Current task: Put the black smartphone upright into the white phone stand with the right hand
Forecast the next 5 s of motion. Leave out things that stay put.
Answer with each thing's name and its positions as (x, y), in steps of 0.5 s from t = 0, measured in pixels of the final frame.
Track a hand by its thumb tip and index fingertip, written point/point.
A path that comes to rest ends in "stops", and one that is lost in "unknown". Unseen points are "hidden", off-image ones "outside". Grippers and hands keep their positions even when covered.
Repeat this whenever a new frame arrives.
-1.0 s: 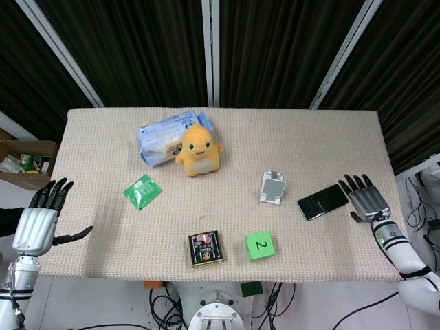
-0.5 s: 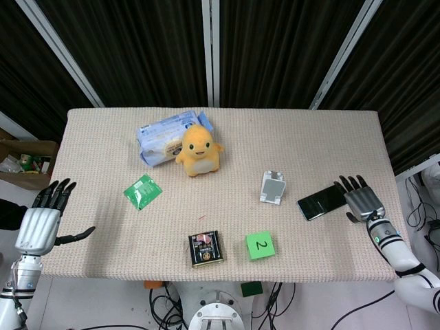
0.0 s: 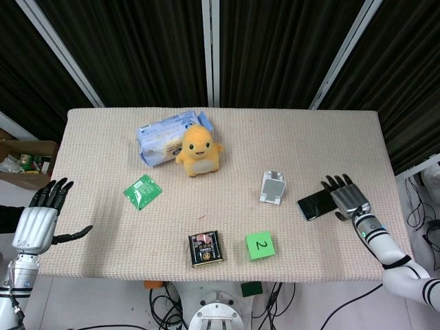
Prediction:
black smartphone: (322, 202) (322, 202) (322, 202) (317, 204) (315, 204) (324, 202) (335, 183) (318, 173) (299, 175) (288, 177) (279, 179)
left robot hand: (92, 226)/(73, 182) (93, 226)/(74, 183) (92, 226)/(74, 183) (92, 226)/(73, 183) (92, 227)/(73, 184) (91, 227)/(72, 184) (91, 226)/(72, 183) (89, 226)/(69, 184) (86, 225)/(66, 184) (85, 225)/(65, 184) (83, 226)/(62, 185)
right robot hand: (335, 213)/(321, 182) (332, 212)/(319, 185) (330, 212)/(319, 187) (325, 210)/(316, 189) (323, 210)/(315, 189) (333, 209)/(324, 186) (349, 190)/(335, 166) (325, 179)/(306, 170) (303, 182)/(283, 179) (292, 183)/(272, 181) (284, 186)/(263, 183)

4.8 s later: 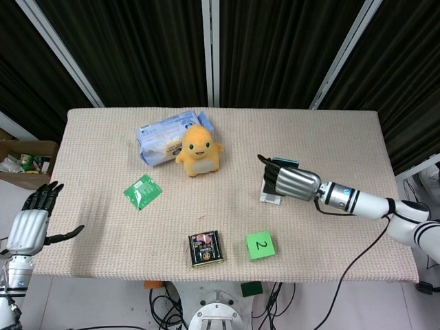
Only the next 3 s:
right robot hand: (285, 184)/(265, 181) (283, 188)/(261, 184) (283, 191)/(261, 187) (282, 191)/(257, 184) (284, 191)/(259, 183) (313, 206)/(300, 185) (353, 228)/(355, 186)

